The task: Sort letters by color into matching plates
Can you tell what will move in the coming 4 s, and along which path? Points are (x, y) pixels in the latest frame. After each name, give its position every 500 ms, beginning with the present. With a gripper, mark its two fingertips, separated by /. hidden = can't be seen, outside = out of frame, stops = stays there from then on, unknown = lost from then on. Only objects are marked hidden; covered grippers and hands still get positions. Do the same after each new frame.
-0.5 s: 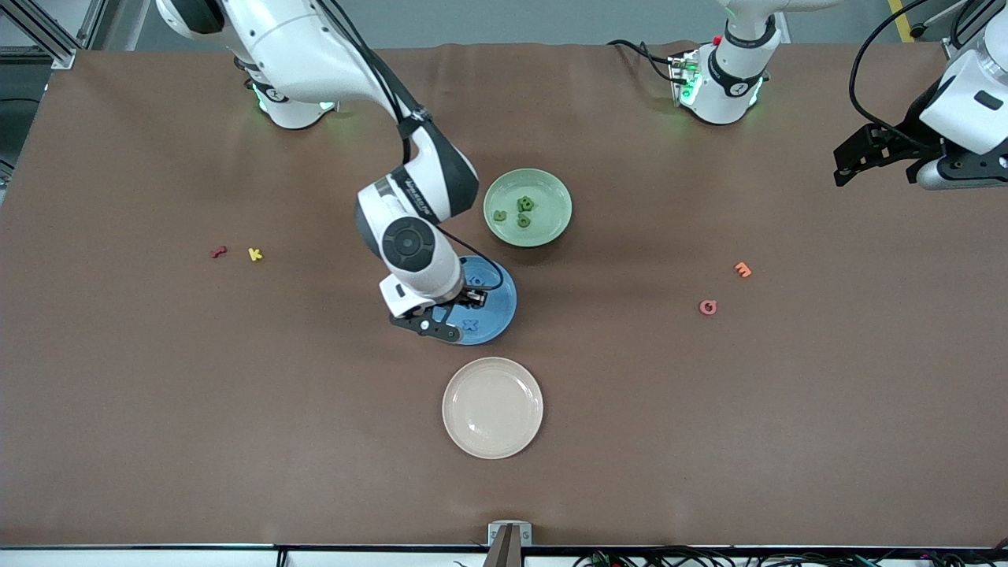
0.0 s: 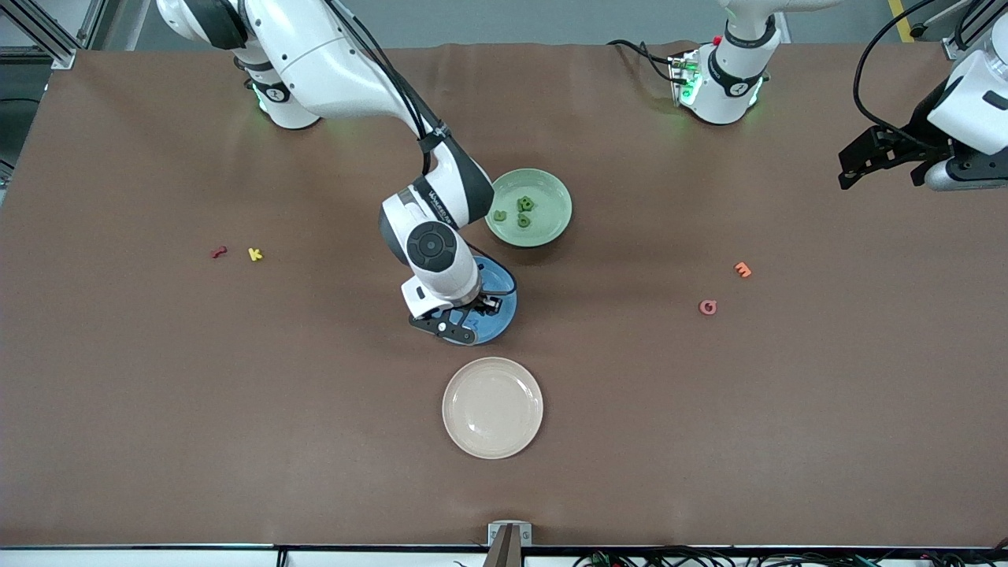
robot's left gripper: (843, 185)/(909, 181) (846, 186)/(912, 182) (846, 186)/(912, 182) (846, 185)/(912, 182) (851, 183)/(917, 178) (853, 181)/(921, 179) (864, 179)/(933, 178) (861, 177)/(931, 176) (859, 172)/(928, 171)
robot's right gripper: (467, 305)/(483, 310) (474, 303)/(491, 308) (465, 293)/(500, 303) (403, 219)/(453, 230) (236, 202)/(290, 205) (99, 224)/(156, 221) (35, 206)/(102, 204) stops

